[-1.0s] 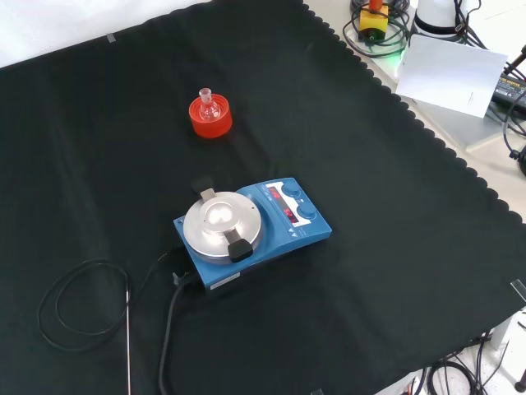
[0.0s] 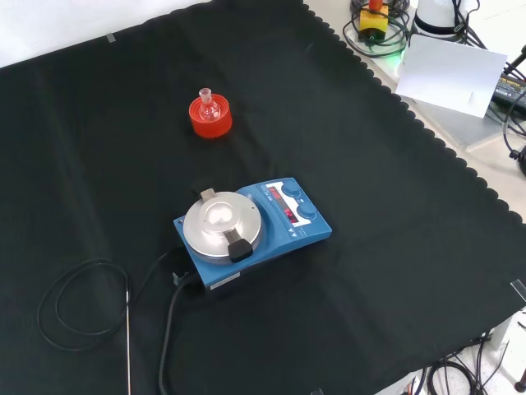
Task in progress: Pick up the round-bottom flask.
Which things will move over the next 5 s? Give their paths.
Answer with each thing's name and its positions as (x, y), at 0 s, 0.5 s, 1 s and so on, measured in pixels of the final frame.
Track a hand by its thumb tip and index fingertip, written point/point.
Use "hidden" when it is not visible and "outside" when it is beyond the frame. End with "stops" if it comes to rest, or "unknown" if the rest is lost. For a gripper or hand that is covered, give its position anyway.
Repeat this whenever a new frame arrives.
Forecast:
five-fingered robot hand: outside outside outside (210, 39)/(171, 35) (204, 53)/(161, 44) (210, 77)/(168, 72) (220, 91)/(180, 88) (226, 98)/(185, 94) (223, 99)/(182, 95) (217, 97)/(176, 90) (213, 100)/(180, 93)

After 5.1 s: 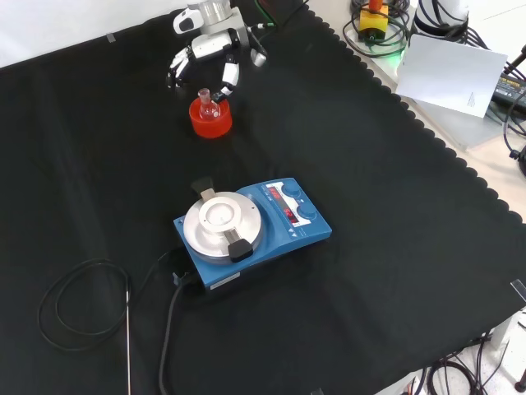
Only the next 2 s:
small glass round-bottom flask: (208, 106) (208, 106) (207, 106) (205, 101) (201, 94)
five-fingered robot hand: (213, 100)/(182, 94) (212, 100)/(188, 96) (212, 101)/(192, 96) (211, 96)/(192, 90) (209, 89)/(191, 85)

